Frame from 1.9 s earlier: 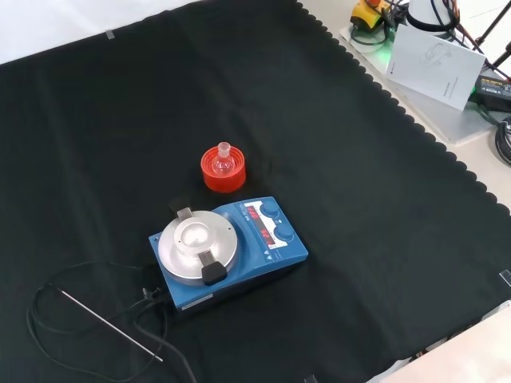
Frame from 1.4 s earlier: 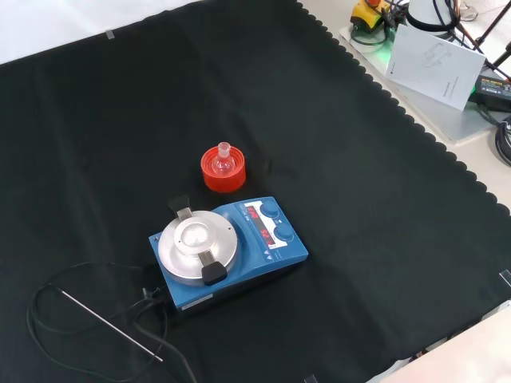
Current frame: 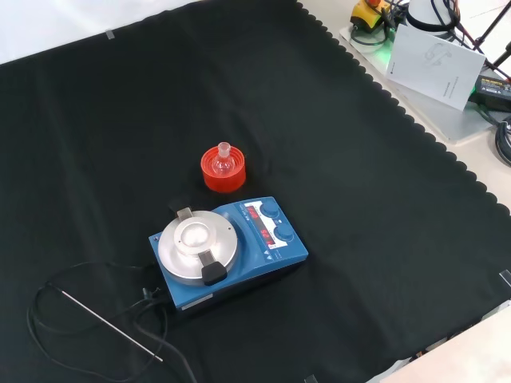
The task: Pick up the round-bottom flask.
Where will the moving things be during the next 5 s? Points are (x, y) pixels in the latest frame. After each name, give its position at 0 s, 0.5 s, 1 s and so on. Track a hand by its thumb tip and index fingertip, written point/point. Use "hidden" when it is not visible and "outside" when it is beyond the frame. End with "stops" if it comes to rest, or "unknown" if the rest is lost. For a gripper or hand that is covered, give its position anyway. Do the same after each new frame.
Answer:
white robot hand: outside outside (295, 16)/(233, 6) (288, 33)/(231, 25) (280, 48)/(227, 43) (273, 63)/(223, 60) (268, 76)/(220, 75) (260, 83)/(214, 84) (248, 86)/(204, 85) (243, 101)/(200, 102) (238, 116)/(195, 119)

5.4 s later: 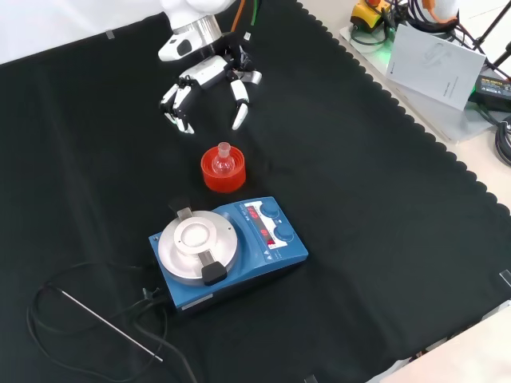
white robot hand: (234, 128)/(192, 132) (233, 135)/(192, 139) (232, 141)/(192, 146) (235, 145)/(193, 151) (238, 146)/(195, 153) (241, 146)/(197, 154) (243, 147)/(197, 154) (244, 148)/(199, 155) (245, 148)/(206, 154) (247, 152)/(212, 157) (247, 153)/(217, 157)

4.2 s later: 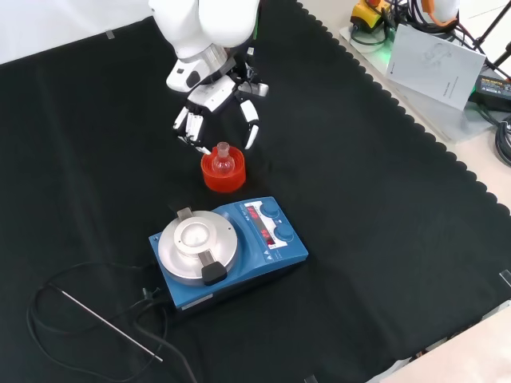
round-bottom glass flask: (224, 161) (224, 161) (224, 160) (225, 160) (226, 161) (225, 161) (222, 159) (221, 157) (221, 153) (222, 148) (222, 144)
white robot hand: (246, 148)/(209, 153) (248, 154)/(213, 159) (247, 152)/(220, 156) (244, 154)/(222, 156) (241, 155)/(223, 157) (238, 156)/(221, 158) (234, 154)/(218, 155) (233, 153)/(217, 153) (234, 149)/(218, 149) (235, 144)/(220, 144) (236, 140)/(221, 140)

